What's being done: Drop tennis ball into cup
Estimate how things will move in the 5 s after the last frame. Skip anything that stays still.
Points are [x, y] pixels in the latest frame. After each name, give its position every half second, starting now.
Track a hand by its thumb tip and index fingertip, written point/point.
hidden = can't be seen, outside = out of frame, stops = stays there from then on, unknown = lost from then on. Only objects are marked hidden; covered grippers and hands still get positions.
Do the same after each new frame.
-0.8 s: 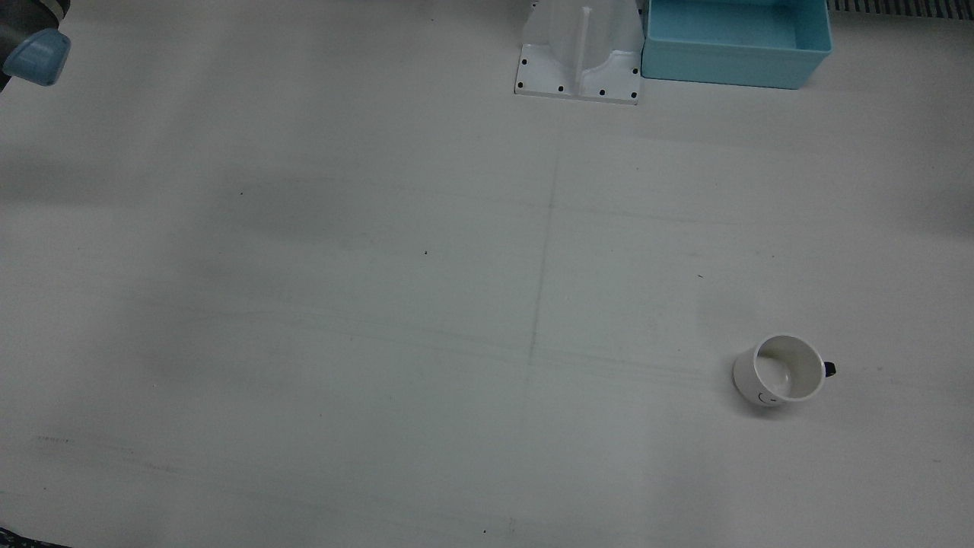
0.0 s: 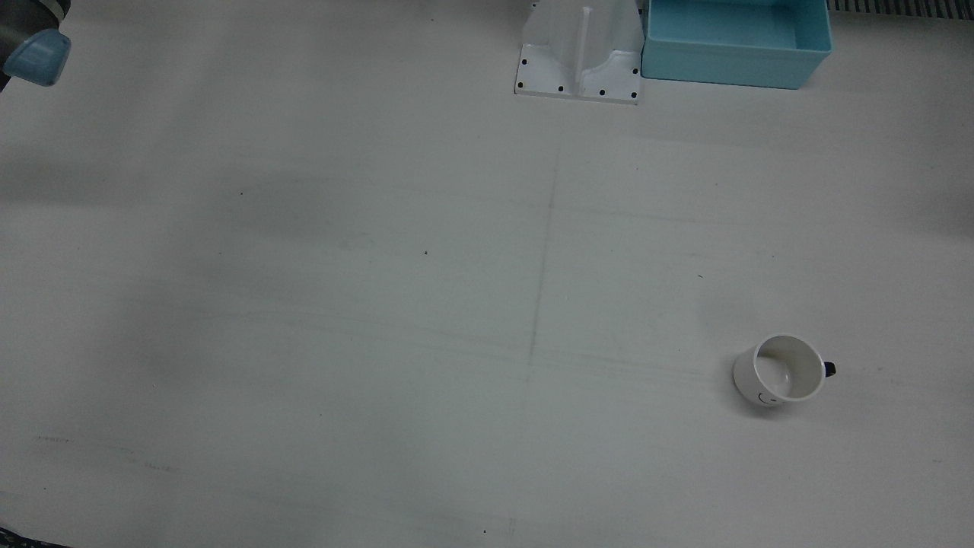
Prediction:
yellow-green tennis ball: hidden hidden hidden hidden hidden hidden hidden [813, 315] [805, 328] [794, 347] [783, 366]
robot hand: outside outside outside outside outside outside outside [762, 289]/[758, 311] [771, 294]/[767, 335] [784, 301]/[779, 369] [796, 308]/[791, 404]

